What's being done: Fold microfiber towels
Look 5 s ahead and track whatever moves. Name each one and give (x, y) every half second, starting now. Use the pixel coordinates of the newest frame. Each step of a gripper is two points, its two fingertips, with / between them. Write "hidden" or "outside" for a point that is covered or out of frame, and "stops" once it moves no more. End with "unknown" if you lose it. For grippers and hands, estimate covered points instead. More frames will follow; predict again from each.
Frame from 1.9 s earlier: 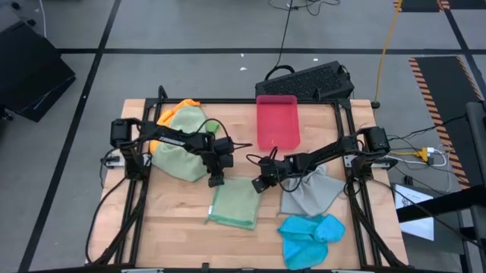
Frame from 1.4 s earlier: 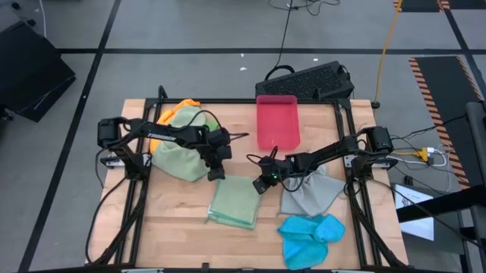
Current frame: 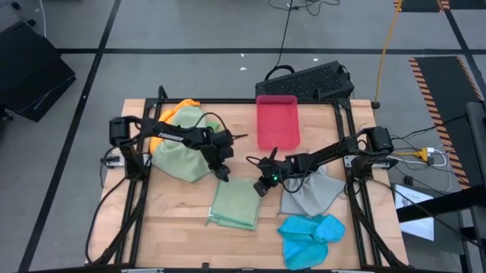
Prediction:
folded light green towel: (235, 203) (234, 201) (235, 198) (235, 193) (238, 199) (238, 203) (233, 208) (230, 213) stops
robot's left gripper: (222, 176)/(227, 182) (224, 181)/(225, 184) (225, 176)/(225, 177) (220, 180)/(220, 180) (220, 186)/(220, 187) (218, 196)/(218, 196) (213, 206)/(212, 206) (205, 206)/(205, 211) (207, 203)/(207, 210) (225, 211)/(225, 218) (222, 210)/(222, 216)
robot's right gripper: (256, 186)/(256, 185) (256, 186)/(256, 185) (256, 179)/(256, 179) (257, 176)/(257, 176) (260, 183)/(260, 182) (254, 189)/(254, 189) (249, 211)/(249, 210) (245, 220)/(245, 218) (246, 228)/(245, 220) (243, 225)/(243, 223) (235, 225)/(235, 225)

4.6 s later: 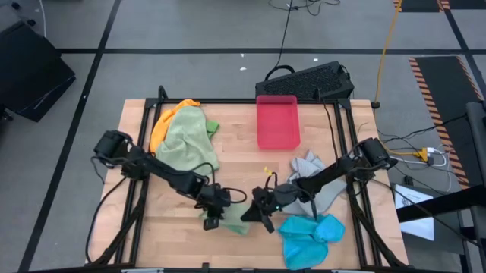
robot's left gripper: (223, 212)/(222, 219) (223, 206)/(223, 212) (220, 193)/(222, 198) (222, 185)/(225, 192) (223, 184)/(226, 191) (222, 189)/(226, 200) (220, 190)/(223, 201) (223, 192)/(225, 203) (221, 200)/(220, 211) (216, 210)/(216, 211) (218, 197)/(218, 198)
robot's right gripper: (241, 221)/(241, 220) (235, 228)/(235, 228) (237, 232)/(237, 232) (237, 219)/(237, 219) (243, 233)/(243, 233) (240, 228)/(240, 228) (247, 227)/(247, 227) (242, 226)/(242, 226) (250, 225)/(250, 225) (248, 222)/(248, 222) (245, 201)/(246, 197)

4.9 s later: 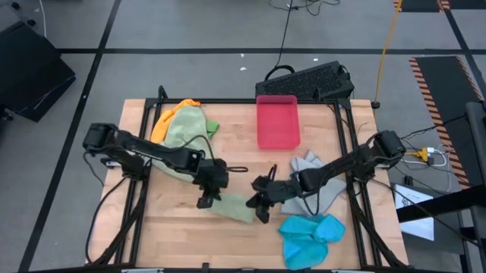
folded light green towel: (230, 207) (227, 201) (225, 196) (221, 189) (222, 183) (234, 164) (256, 136) (275, 125) (280, 111) (279, 114) (276, 117)
robot's left gripper: (220, 199)/(219, 200) (216, 192)/(216, 192) (217, 187)/(217, 188) (216, 180)/(216, 181) (212, 176)/(211, 177) (219, 148)/(219, 158) (229, 105)/(233, 117) (244, 104)/(248, 117) (238, 99)/(242, 108) stops
robot's right gripper: (246, 205)/(247, 204) (237, 188)/(238, 177) (230, 183)/(229, 172) (229, 190)/(228, 183) (229, 182)/(230, 182) (241, 164)/(241, 164) (265, 136)/(266, 135) (281, 124)/(281, 124) (287, 111)/(287, 111) (284, 114)/(284, 114) (279, 117)/(279, 116)

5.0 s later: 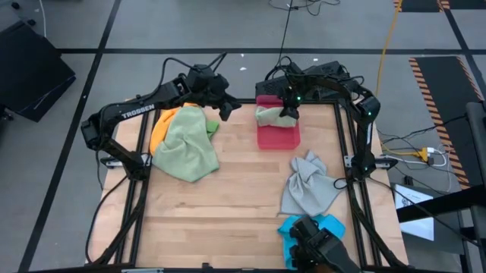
folded light green towel: (276, 117) (275, 119) (274, 121) (284, 125) (279, 123) (279, 122) (280, 114) (280, 114) (280, 109) (273, 116) (271, 115)
robot's left gripper: (237, 101)/(241, 106) (239, 105)/(242, 110) (239, 104)/(242, 109) (240, 107)/(242, 111) (240, 107)/(242, 111) (239, 106)/(242, 110) (239, 106)/(242, 110) (239, 106)/(242, 110) (242, 91)/(245, 97) (264, 90)/(267, 103) (264, 106)/(265, 112)
robot's right gripper: (279, 117)/(279, 116) (283, 115)/(282, 115) (280, 121)/(280, 121) (290, 125)/(290, 125) (284, 124)/(284, 124) (284, 122)/(284, 119) (281, 112)/(282, 105) (281, 108)/(281, 107) (284, 105)/(284, 105) (277, 111)/(277, 110) (273, 110)/(273, 110)

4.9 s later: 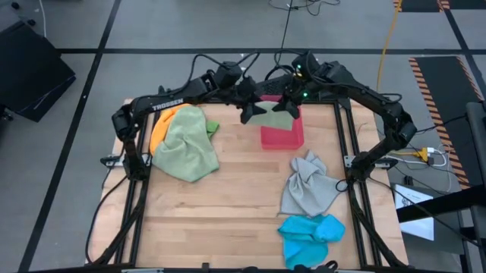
folded light green towel: (270, 115) (272, 113) (272, 111) (269, 106) (265, 100) (264, 95) (262, 91) (263, 89) (266, 96) (268, 104) (265, 106)
robot's left gripper: (264, 105)/(266, 113) (265, 108)/(265, 110) (264, 106)/(265, 111) (260, 99)/(260, 99) (259, 98)/(259, 99) (256, 96)/(257, 96) (253, 91)/(254, 92) (254, 90)/(254, 90) (258, 97)/(258, 97) (259, 108)/(259, 108) (254, 107)/(254, 107)
robot's right gripper: (272, 110)/(272, 110) (275, 108)/(275, 107) (276, 106)/(276, 106) (276, 104)/(276, 102) (283, 99)/(287, 94) (293, 95)/(297, 90) (287, 88)/(292, 82) (282, 89)/(287, 82) (282, 85)/(285, 81) (293, 83)/(285, 83) (284, 94)/(277, 93)

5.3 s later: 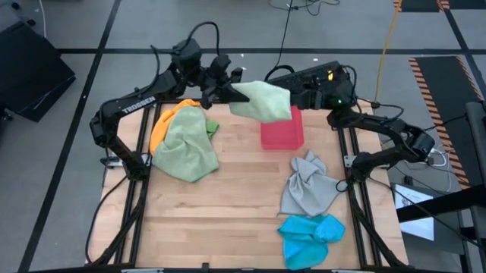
folded light green towel: (261, 101) (261, 93) (261, 91) (259, 84) (257, 88) (257, 92) (266, 91) (276, 89) (277, 99) (277, 107) (277, 111)
robot's left gripper: (250, 99)/(249, 100) (250, 92)/(249, 93) (251, 89)/(250, 89) (249, 84)/(249, 84) (248, 87)/(248, 88) (247, 89)/(247, 90) (243, 85)/(246, 89) (227, 85)/(232, 89) (224, 84)/(230, 89) (229, 86)/(235, 91) (231, 86)/(238, 91)
robot's right gripper: (285, 96)/(273, 96) (282, 91)/(270, 91) (288, 92)/(272, 89) (284, 84)/(270, 84) (274, 89)/(265, 91) (266, 94)/(265, 94) (271, 86)/(271, 86) (281, 89)/(281, 89) (287, 97)/(287, 97) (277, 104)/(277, 105) (281, 109)/(281, 110)

